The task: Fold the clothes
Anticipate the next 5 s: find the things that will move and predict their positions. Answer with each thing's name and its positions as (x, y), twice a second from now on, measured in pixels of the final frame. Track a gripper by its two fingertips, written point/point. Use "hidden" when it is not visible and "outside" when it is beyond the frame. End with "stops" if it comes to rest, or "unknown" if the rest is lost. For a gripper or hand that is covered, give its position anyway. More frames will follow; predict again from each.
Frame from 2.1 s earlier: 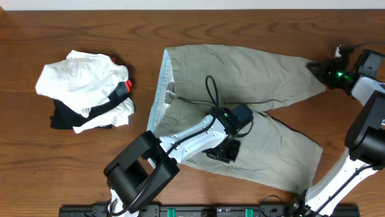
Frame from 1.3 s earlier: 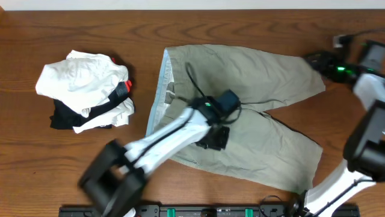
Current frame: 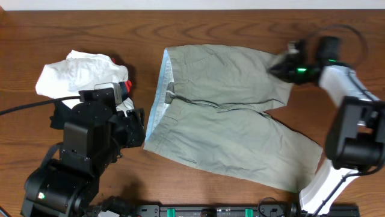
khaki shorts: (230, 116) (227, 117) (227, 117) (227, 117) (227, 117) (227, 117) (226, 117) (225, 117) (224, 115) (222, 112) (221, 113)
robot's left gripper: (125, 111)/(143, 109) (125, 110)/(144, 109) (130, 106)/(149, 106) (132, 105)/(153, 105) stops
robot's right gripper: (263, 71)/(263, 71) (220, 78)/(227, 77) (237, 55)/(246, 56) (225, 73)/(233, 74) (227, 74)/(236, 72) (234, 71)/(240, 69) (217, 55)/(217, 55) (210, 58)/(210, 58) (218, 20)/(218, 20) outside (211, 21)/(211, 21)

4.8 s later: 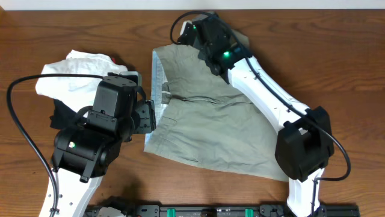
robot's right gripper: (210, 35)/(210, 35) (203, 53)/(203, 53) (194, 48)/(195, 46) (192, 68)/(200, 64) (202, 73)/(203, 73) (222, 66)/(223, 66) (234, 81)/(241, 79) (211, 74)/(224, 67) (197, 83)/(213, 76) (215, 90)/(215, 90) (209, 77)/(219, 74)

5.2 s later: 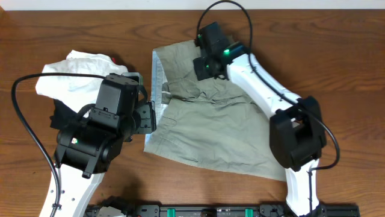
robot's right gripper: (195, 71)/(207, 68) (201, 83)/(204, 82) (217, 73)/(217, 73) (217, 72)/(222, 71) (219, 70)/(219, 70) (246, 71)/(246, 71) (247, 91)/(252, 88) (218, 71)/(231, 64) (199, 70)/(213, 61) (219, 65)/(219, 65) (228, 50)/(228, 50)

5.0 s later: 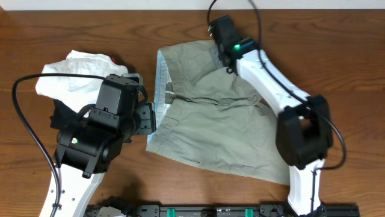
robot's right gripper: (228, 50)/(228, 50) (242, 65)/(242, 65) (235, 81)/(239, 78) (227, 89)/(236, 74) (221, 74)/(229, 62) (222, 77)/(227, 68) (218, 61)/(218, 61) (226, 42)/(226, 42) (213, 39)/(231, 38) (199, 48)/(220, 40) (212, 85)/(226, 78)

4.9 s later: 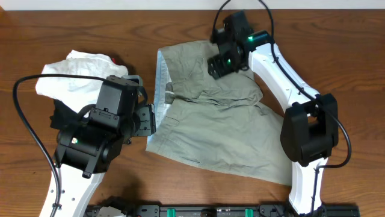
robot's right gripper: (210, 76)/(226, 69) (206, 99)/(218, 88) (210, 92)/(218, 87) (214, 99)/(219, 94) (223, 87)/(223, 87) (296, 81)/(296, 81) (302, 87)/(307, 89) (245, 81)/(252, 79) (242, 87)/(252, 82) (239, 92)/(250, 85) (237, 90)/(246, 83)

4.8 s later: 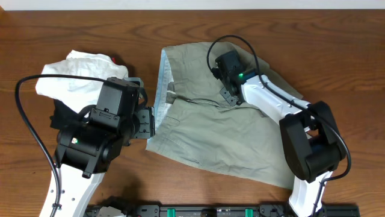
robot's right gripper: (233, 94)/(242, 86) (239, 87)/(246, 82) (246, 86)/(246, 86) (252, 69)/(252, 69) (321, 44)/(344, 50) (244, 64)/(261, 59) (234, 83)/(250, 77) (242, 80)/(254, 76) (245, 84)/(256, 79) (252, 76)/(252, 76) (317, 57)/(333, 58)

